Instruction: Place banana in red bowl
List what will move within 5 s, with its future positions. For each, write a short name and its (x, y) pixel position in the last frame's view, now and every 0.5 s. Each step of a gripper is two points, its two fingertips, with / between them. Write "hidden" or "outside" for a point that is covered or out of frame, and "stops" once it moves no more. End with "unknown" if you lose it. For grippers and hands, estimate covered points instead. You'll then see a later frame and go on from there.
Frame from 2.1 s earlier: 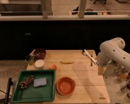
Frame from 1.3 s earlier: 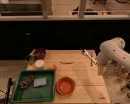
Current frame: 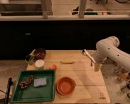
robot's right gripper: (96, 71)/(92, 57) (92, 68)/(88, 55) (88, 66)/(84, 53) (83, 64)/(79, 52) (81, 64)/(77, 52) (78, 64)/(75, 53) (76, 66)/(73, 55) (75, 67)/(72, 56) (75, 67)/(72, 57) (74, 68)/(72, 57) (74, 68)/(71, 58)

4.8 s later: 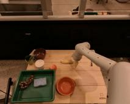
yellow banana: (67, 62) (67, 62) (67, 62) (67, 62) (67, 62) (67, 62) (67, 62) (68, 62) (69, 62) (70, 61) (70, 63)
robot's right gripper: (74, 68)/(72, 57) (74, 68)/(71, 58) (73, 69)/(71, 58) (74, 69)/(71, 58) (74, 68)/(72, 59) (73, 67)/(72, 60) (73, 65)/(72, 63) (73, 64)/(73, 63) (74, 63)/(74, 62) (76, 63)/(76, 62) (77, 64)/(77, 63)

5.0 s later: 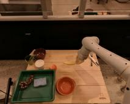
yellow banana: (70, 63) (70, 65) (70, 67) (69, 71) (68, 73) (66, 75) (64, 78) (64, 80) (64, 82) (64, 83) (65, 84)
robot's right gripper: (77, 64)/(77, 63) (77, 65)/(77, 64) (77, 68)/(77, 67) (77, 71)/(77, 70) (76, 72)/(75, 71) (74, 75)/(73, 74) (72, 77)/(72, 76) (72, 79)/(71, 78) (72, 81)/(71, 80) (72, 82)/(71, 81) (73, 83)/(72, 82)

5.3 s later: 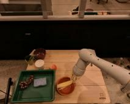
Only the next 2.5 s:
yellow banana: (65, 84) (66, 84) (66, 85) (66, 85) (67, 85) (69, 85)
robot's right gripper: (73, 83)/(72, 82) (74, 84)/(71, 81) (75, 84)/(71, 81) (76, 85)/(71, 80) stops

